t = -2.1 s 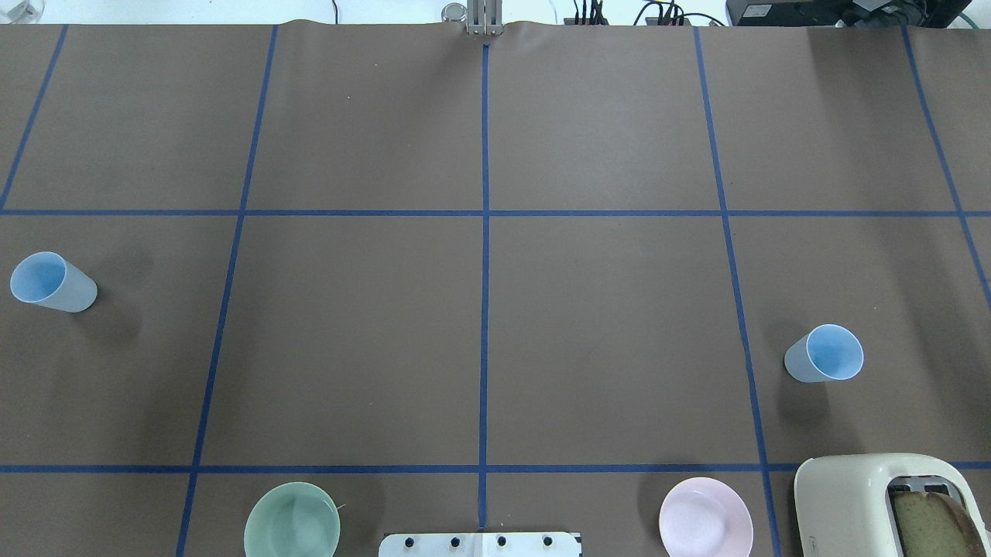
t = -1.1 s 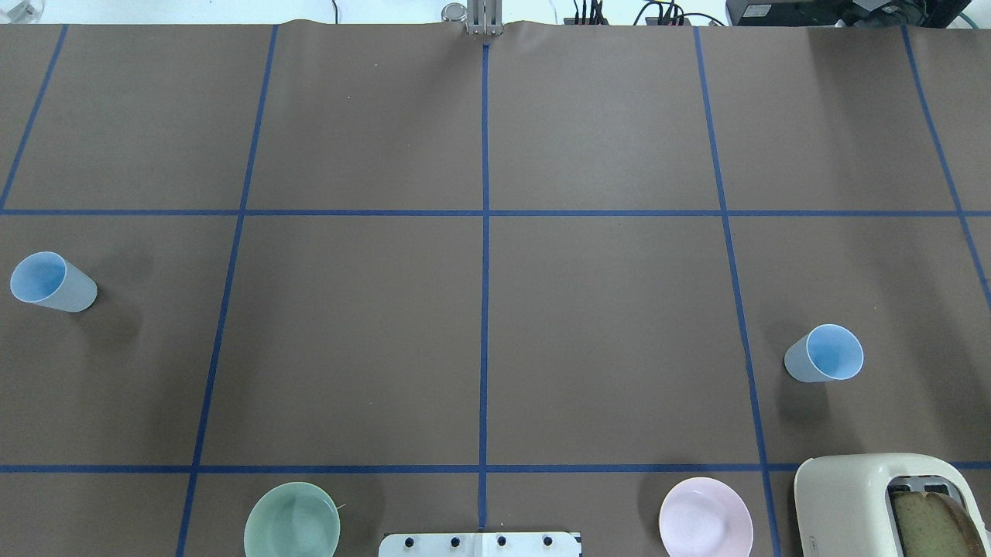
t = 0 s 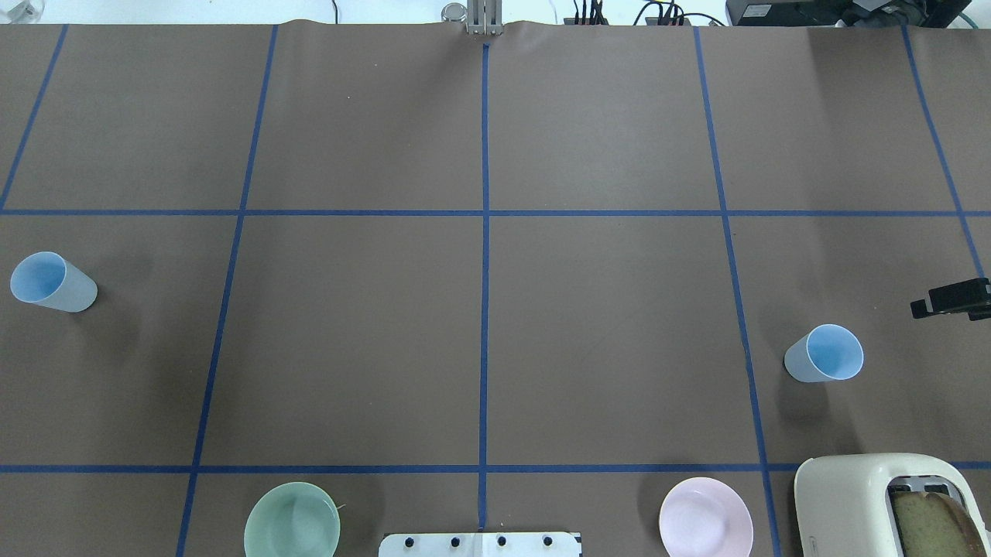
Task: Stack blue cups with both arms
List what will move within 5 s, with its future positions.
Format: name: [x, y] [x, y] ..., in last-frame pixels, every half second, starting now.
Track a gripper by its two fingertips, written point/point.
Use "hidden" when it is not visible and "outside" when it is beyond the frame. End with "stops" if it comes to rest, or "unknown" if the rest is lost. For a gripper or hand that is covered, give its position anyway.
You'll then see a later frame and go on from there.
light blue cup: [53, 282] [53, 282] [53, 282] [53, 282] [53, 282] [53, 282] [53, 282] [55, 281] [70, 270] [106, 240] [143, 210]
robot's left gripper: outside outside outside/[5, 213] outside/[17, 229] outside/[29, 250] outside/[34, 270] outside/[43, 280] [9, 281]/[42, 283] [44, 274]/[45, 274] [82, 243]/[84, 243] [118, 210]/[120, 210]
robot's right gripper: [915, 310]/[967, 312] [891, 331]/[945, 334] [856, 327]/[911, 328] [851, 323]/[905, 324] [850, 322]/[904, 324] [850, 322]/[904, 324] [850, 322]/[904, 324] [850, 322]/[904, 324] [847, 322]/[901, 325] [844, 327]/[898, 330] [833, 342]/[887, 343]

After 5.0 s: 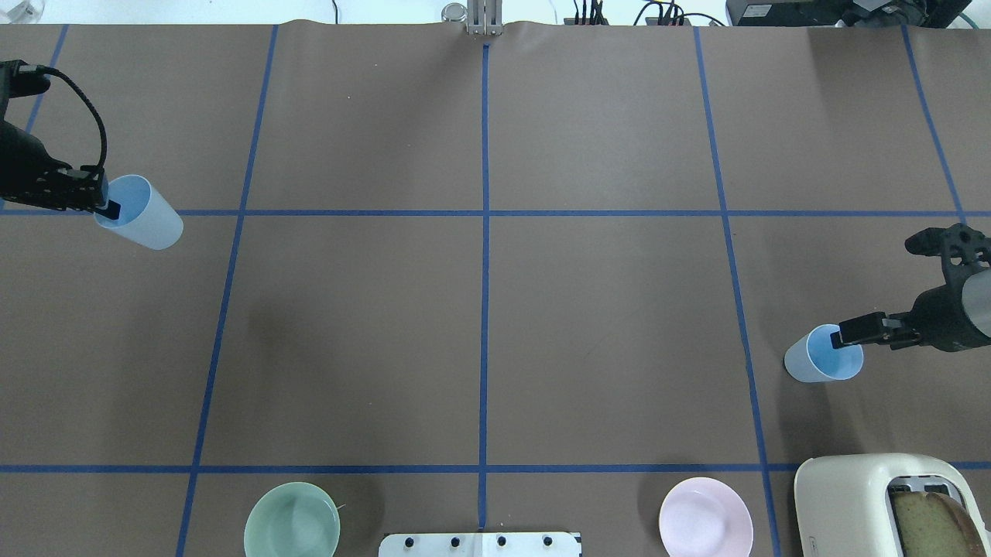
light blue cup: [139, 212] [210, 197] [290, 215] [345, 235] [384, 244] [435, 267] [469, 280] [481, 285] [483, 293] stops
light blue cup: [824, 354] [824, 354] [824, 354] [823, 353] [820, 349] [810, 335] [788, 293] [762, 260] [756, 252] [756, 251] [742, 236]
robot's left gripper: [116, 212]/[117, 212] [185, 198]/[187, 198] [283, 227]/[285, 226] [312, 237]/[313, 236] [353, 248]/[355, 247] [410, 276]/[412, 275] [450, 285]/[451, 284] [456, 290]/[458, 290] [459, 298]/[460, 298] [461, 304]/[462, 304] [452, 307]/[473, 301]
robot's right gripper: [834, 341]/[888, 342] [829, 349]/[883, 349] [829, 350]/[880, 350] [830, 351]/[872, 350] [843, 349]/[848, 349] [835, 339]/[837, 339] [809, 286]/[810, 286] [786, 261]/[788, 261] [780, 254]/[782, 254] stops

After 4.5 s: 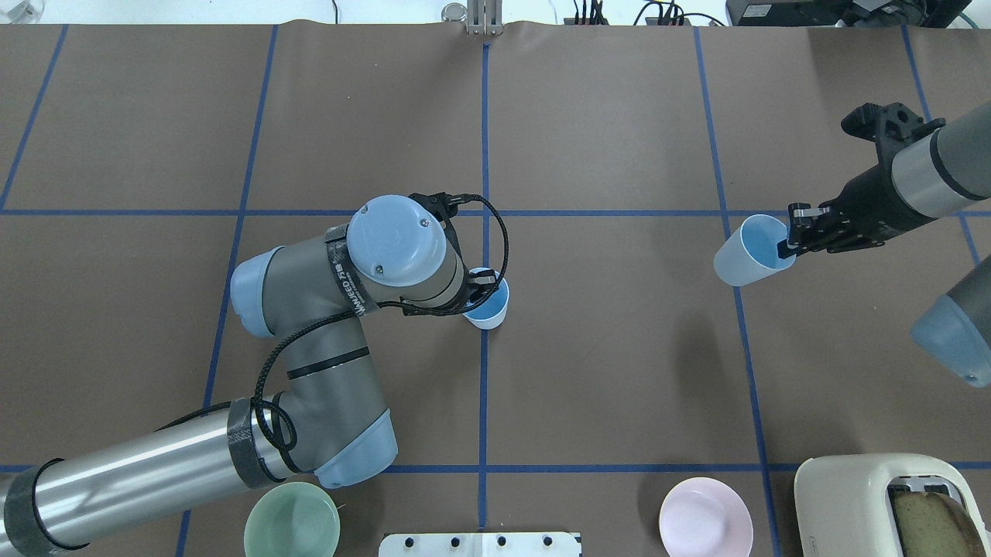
light blue cup: [756, 251] [741, 234] [727, 218] [647, 212] [553, 237] [505, 251] [488, 260] [484, 267] [483, 269] [483, 274] [482, 282]
robot's left gripper: [460, 305]/[463, 304] [451, 307]/[474, 301] [429, 298]/[480, 286] [323, 239]/[384, 230] [165, 179]/[225, 181] [60, 155]/[118, 161] [4, 132]/[61, 133] outside outside outside outside
robot's right gripper: [780, 252]/[782, 252] [783, 249]/[784, 249] [763, 227]/[764, 227] [676, 213]/[678, 214] [576, 244]/[578, 245] [525, 256]/[526, 256] [514, 267]/[516, 268] [511, 273]/[513, 273] [511, 273]/[512, 274] [510, 277]/[512, 277] [508, 285]/[509, 286]

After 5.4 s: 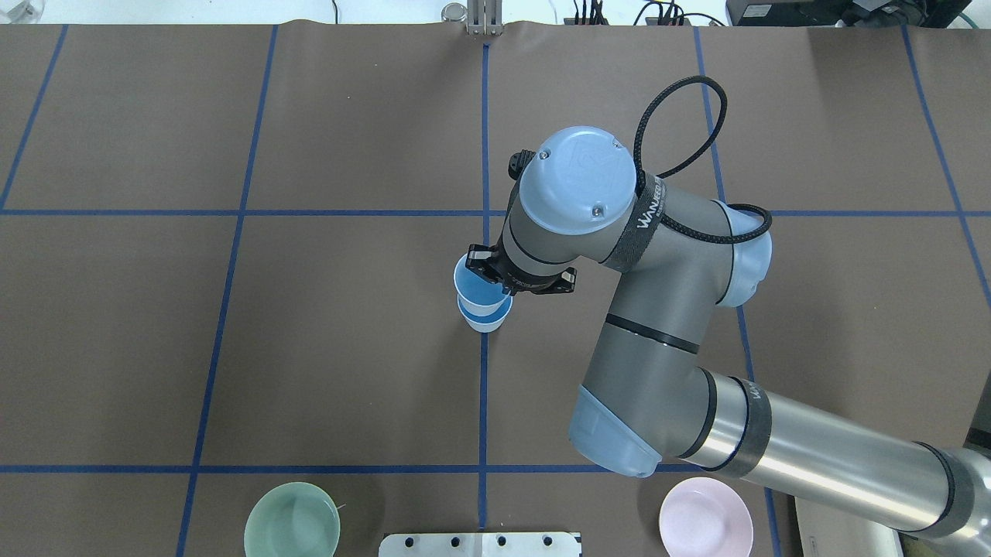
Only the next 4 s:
robot's right gripper: [509, 287]/[510, 288] [511, 288]/[512, 288] [495, 277]/[530, 285] [535, 206]/[600, 217] [757, 109]/[823, 108] [938, 134]/outside outside outside outside

